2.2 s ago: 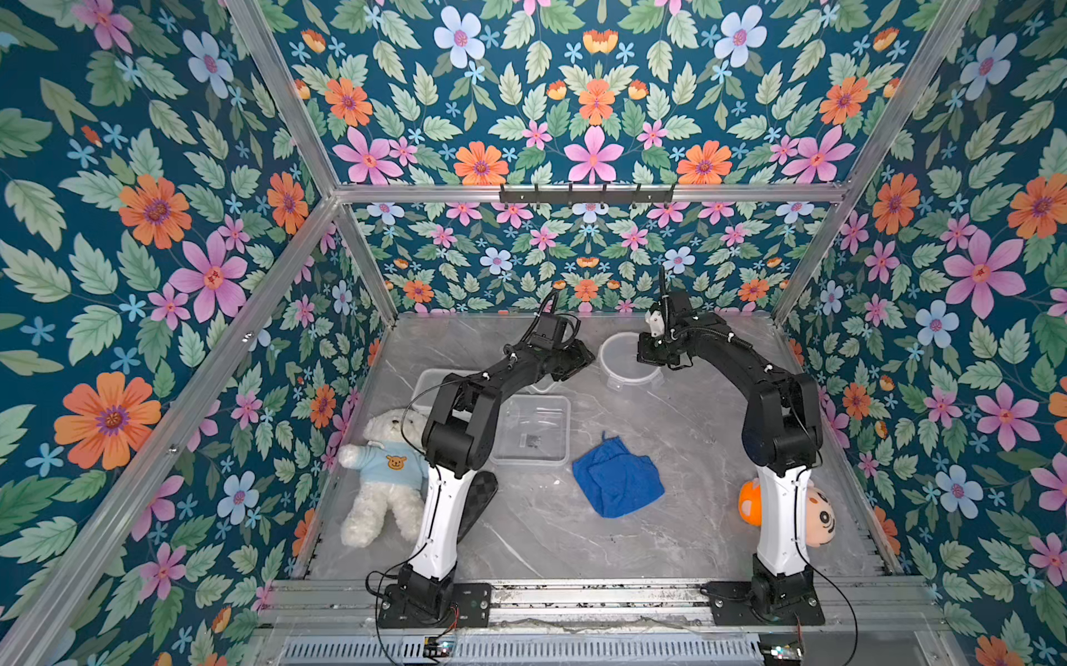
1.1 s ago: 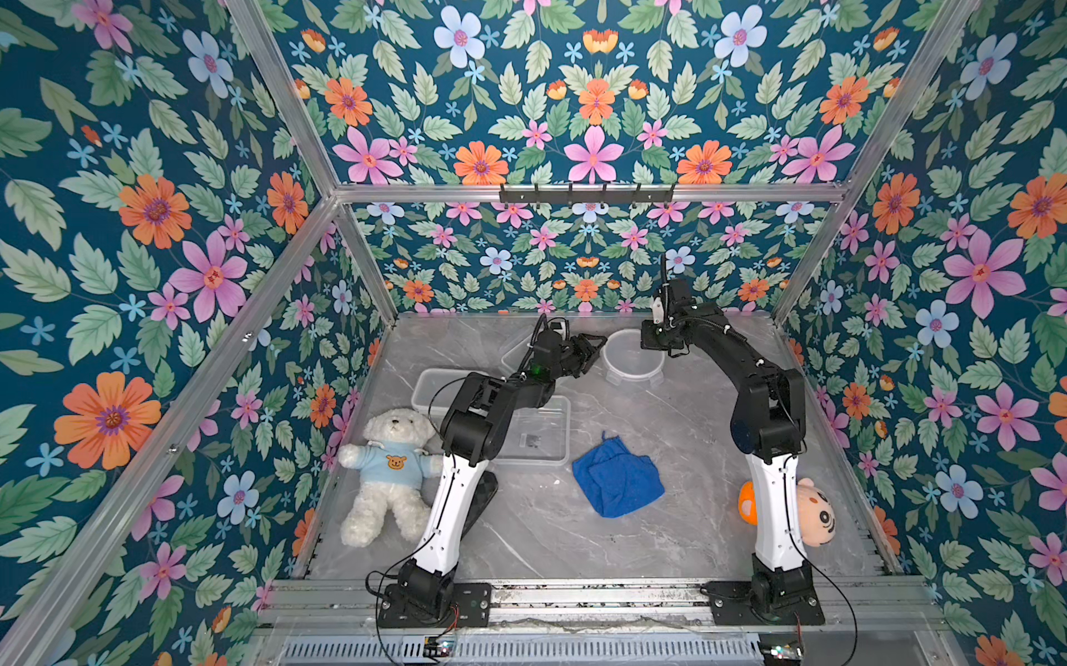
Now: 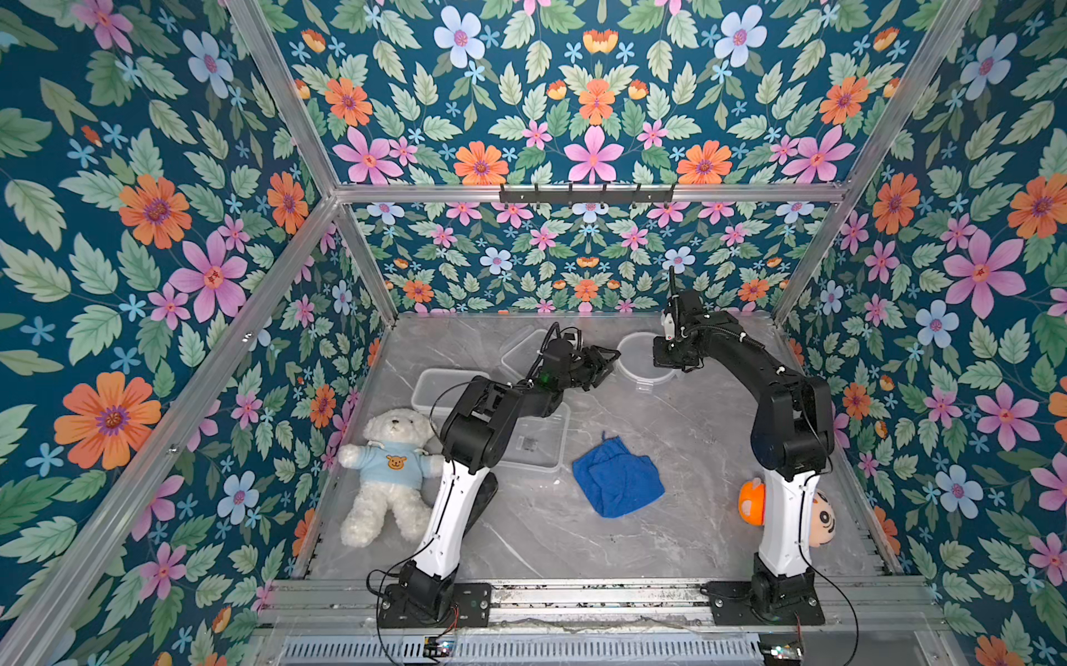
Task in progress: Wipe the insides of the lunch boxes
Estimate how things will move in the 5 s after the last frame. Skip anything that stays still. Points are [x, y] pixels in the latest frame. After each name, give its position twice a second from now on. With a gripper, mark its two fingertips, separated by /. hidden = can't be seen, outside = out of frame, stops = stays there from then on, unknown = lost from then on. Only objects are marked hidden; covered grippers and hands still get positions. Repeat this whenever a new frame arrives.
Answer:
round clear lunch box: [647, 361] [647, 361] [657, 360] [660, 360] [660, 360] [660, 360] [660, 360] [662, 356] [672, 366] stops
round clear lid: [647, 355] [647, 355] [657, 353] [660, 353] [660, 353] [660, 353] [660, 353] [662, 346] [641, 337] [694, 359] [738, 382]
robot's left gripper: [613, 365]/[619, 353] [617, 363]/[620, 357] [617, 360]/[619, 357] [645, 333]/[652, 328] [655, 357]/[663, 352] [655, 356]/[663, 351] [655, 356]/[663, 352] [638, 351]/[650, 343] [603, 345]/[615, 335] [601, 351]/[613, 342] [602, 363]/[613, 354]
robot's right gripper: [660, 364]/[661, 364] [649, 361]/[650, 361] [649, 358]/[650, 358] [697, 354]/[707, 360] [686, 369]/[693, 383] [690, 359]/[693, 368] [689, 365]/[690, 367] [693, 352]/[693, 354] [659, 323]/[659, 324] [709, 320]/[712, 321] [728, 369]/[731, 369]

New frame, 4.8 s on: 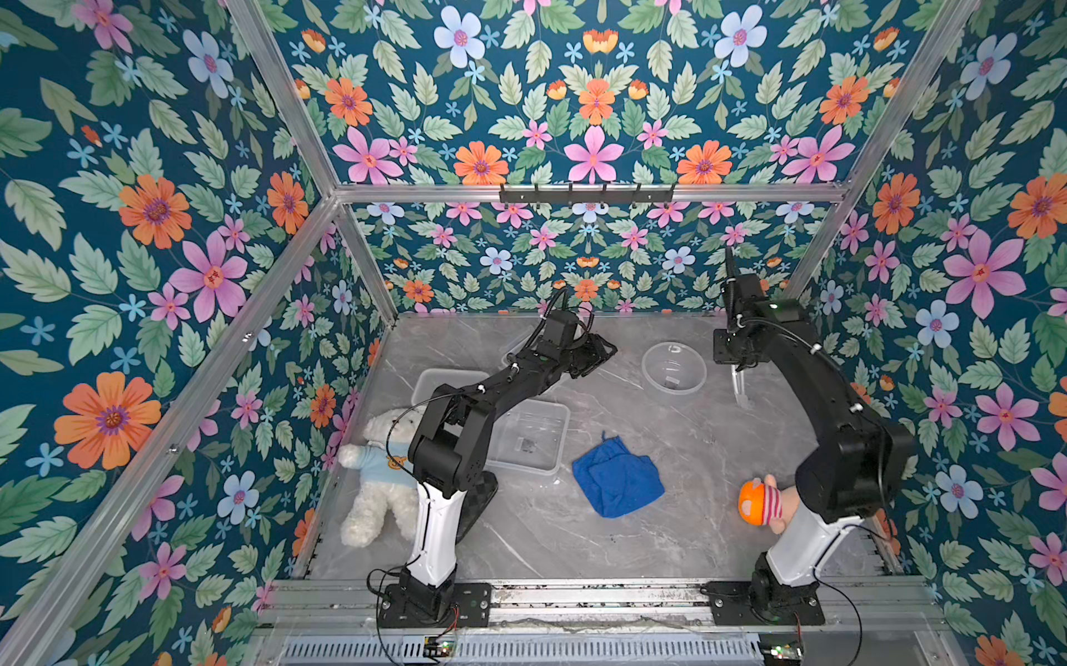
round clear lunch box: [673, 368] [673, 368] [673, 368] [673, 368] [673, 368] [673, 368] [673, 368] [672, 371] [665, 380] [659, 388] [660, 399]
round clear lid: [737, 378] [740, 388] [744, 398] stops
blue cloth: [617, 478] [617, 478] [617, 478] [617, 478] [610, 474] [645, 431] [670, 370] [669, 371] [663, 380] [657, 388] [658, 399]
robot's left gripper: [604, 357]/[616, 349] [600, 365]/[612, 356] [597, 347]/[611, 338] [575, 359]/[590, 349] [573, 367]/[588, 357] [598, 354]/[613, 346] [631, 363]/[647, 357] [637, 372]/[647, 368] [639, 375]/[641, 374] [630, 382]/[633, 381] [624, 389]/[626, 389]
robot's right gripper: [733, 357]/[736, 357] [709, 372]/[724, 372] [668, 414]/[699, 412] [615, 492]/[643, 482] [620, 497]/[631, 493] [666, 418]/[669, 418] [678, 370]/[680, 370] [649, 371]/[651, 371] [657, 393]/[659, 394] [651, 387]/[653, 388] [639, 408]/[641, 408]

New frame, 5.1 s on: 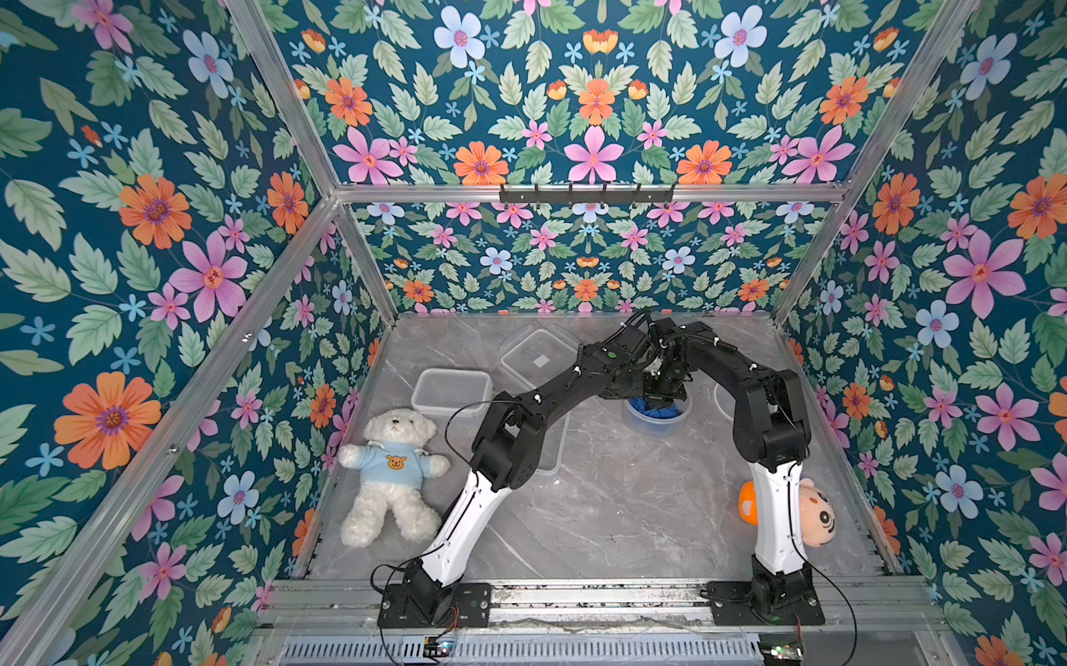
round clear lunch box: [660, 401] [654, 395] [650, 396] [650, 406] [655, 393] [649, 390] stops
blue cloth: [659, 401] [651, 395] [646, 396] [648, 405] [651, 390] [635, 381] [643, 379] [650, 377] [657, 397] [646, 410] [652, 390]
robot's right gripper: [649, 413]/[651, 413] [674, 390]/[676, 390] [630, 393]/[632, 394] [642, 421]/[644, 422] [677, 376]/[679, 377] [629, 372]/[631, 373] [646, 337]/[648, 338] [652, 365]/[654, 366] [677, 419]/[679, 420] [624, 417]/[627, 417] [660, 378]/[661, 379]

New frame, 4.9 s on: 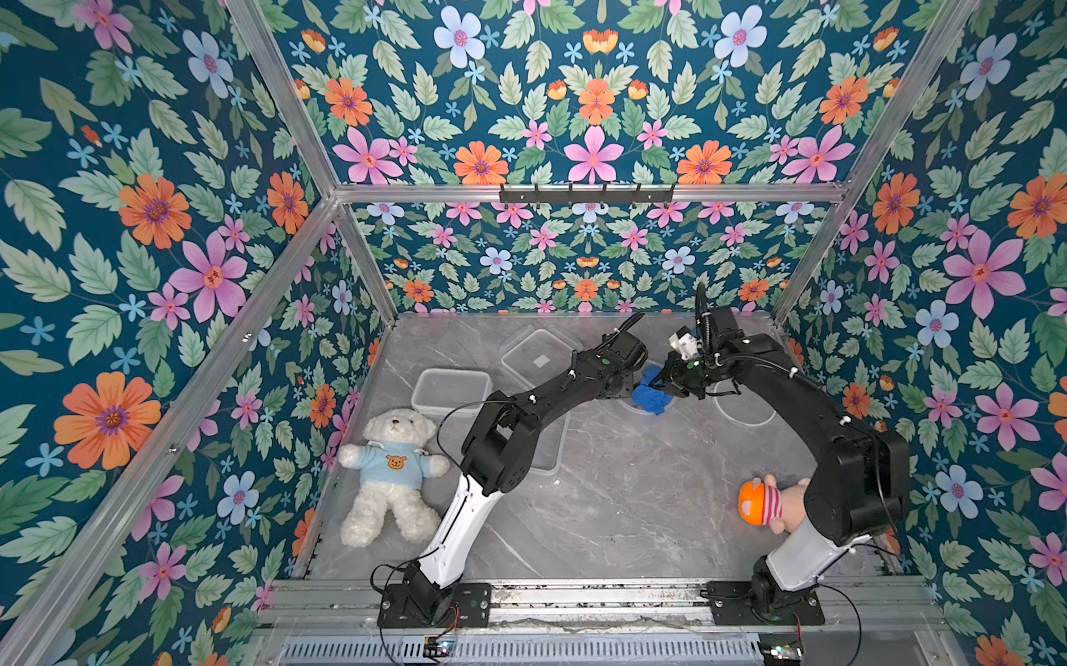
blue cloth: [652, 391] [650, 386] [646, 407] [643, 409] [643, 409] [640, 410] [644, 405] [648, 395] [640, 390] stops
robot's right gripper: [650, 387]/[651, 388] [639, 380]/[641, 381] [639, 419]/[641, 419] [652, 400]/[671, 403] [640, 416]/[643, 417] [623, 404]/[625, 404] [650, 430]/[652, 430] [651, 392]/[653, 392] [618, 399]/[619, 400] [669, 406]/[671, 406] [637, 375]/[638, 375]

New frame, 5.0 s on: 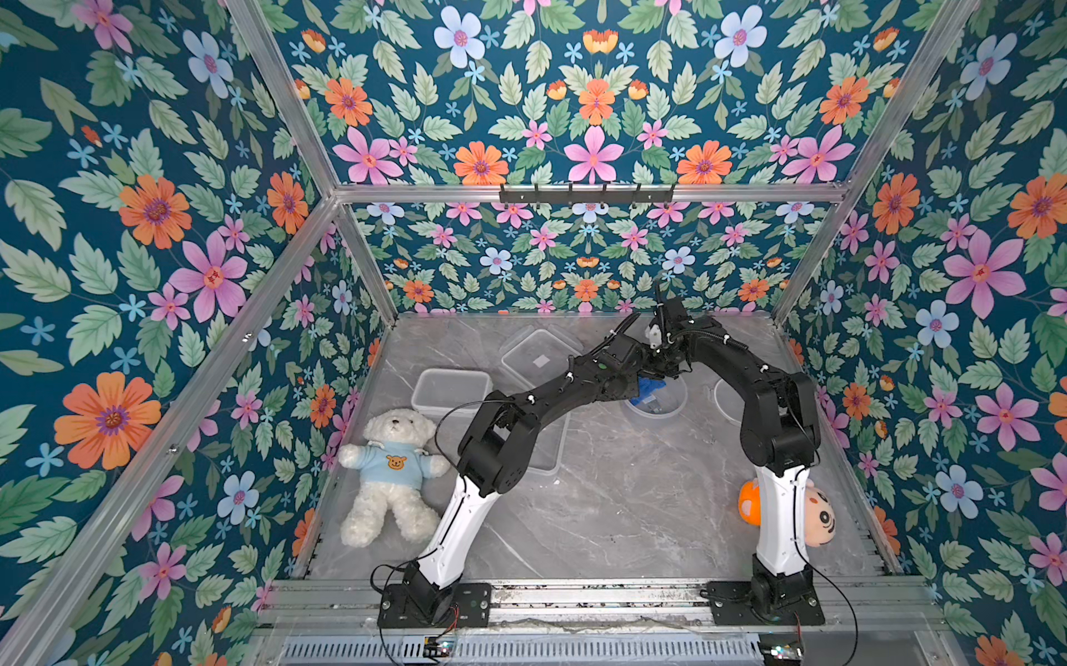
round clear lunch box: [655, 398] [654, 391] [651, 382] [654, 380] [656, 379] [665, 374] [672, 372] [676, 372] stops
blue cloth: [645, 386] [666, 370] [678, 477] [670, 512] [662, 518] [646, 520] [636, 520] stops
robot's left gripper: [623, 390]/[628, 389] [621, 384]/[626, 384] [620, 375]/[624, 374] [621, 375]/[626, 374] [622, 376]/[627, 375] [627, 377]/[631, 376] [649, 359]/[662, 352] [630, 362]/[641, 358] [606, 471]/[610, 471] [551, 439]/[560, 436] [488, 436]/[505, 427]
robot's right gripper: [637, 375]/[638, 375] [666, 356]/[668, 357] [685, 471]/[694, 475] [673, 488]/[716, 498] [626, 512]/[663, 506] [610, 506]/[642, 494] [624, 517]/[658, 507] [619, 499]/[652, 493] [617, 499]/[650, 494] [587, 439]/[600, 436] [558, 441]/[580, 439]

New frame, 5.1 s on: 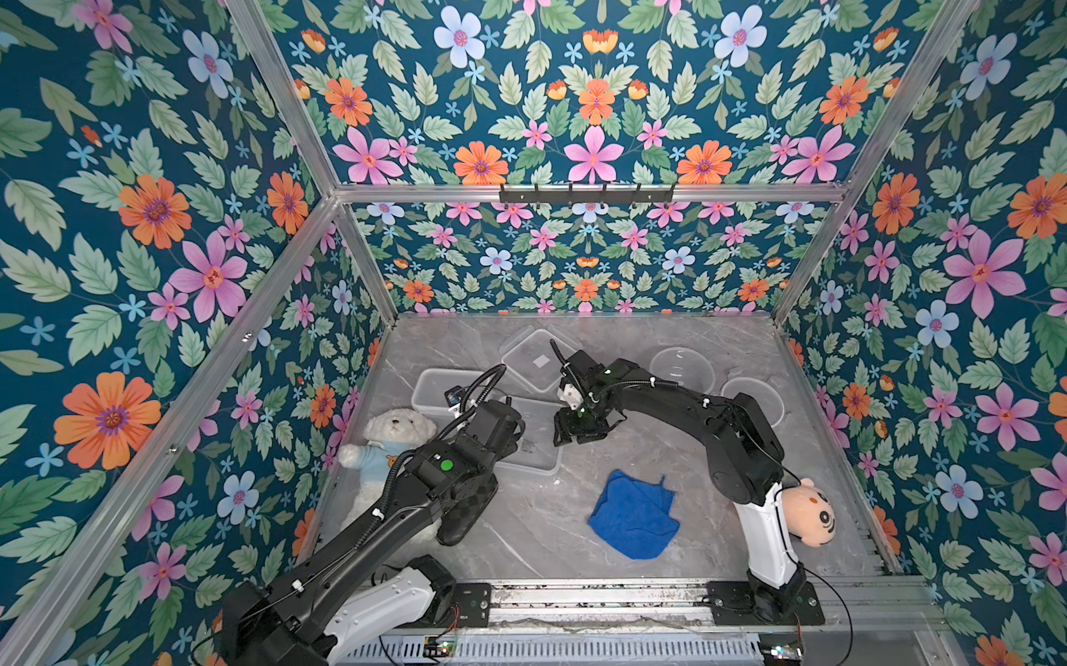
square clear lunch box: [525, 435] [540, 435] [613, 429] [673, 433] [697, 438] stops
rectangular lidded lunch box: [452, 393] [452, 393] [452, 393] [452, 393] [452, 393] [452, 393] [452, 393] [492, 393] [552, 400] [588, 394] [595, 390]
robot's left gripper: [485, 438]/[503, 430] [484, 443]/[502, 435] [491, 441]/[507, 433] [503, 435]/[519, 427] [494, 413]/[513, 403] [408, 394]/[426, 377] [408, 379]/[423, 364] [456, 383]/[471, 370] [515, 392]/[531, 381] [556, 379]/[572, 368] [551, 349]/[568, 338]
robot's right gripper: [556, 444]/[577, 442] [576, 433]/[584, 432] [650, 430]/[652, 430] [716, 441]/[718, 441] [724, 414]/[749, 419] [579, 409]/[602, 404] [554, 409]/[575, 405] [560, 412]/[581, 408] [591, 404]/[612, 406] [611, 409]/[632, 415] [626, 384]/[656, 392]

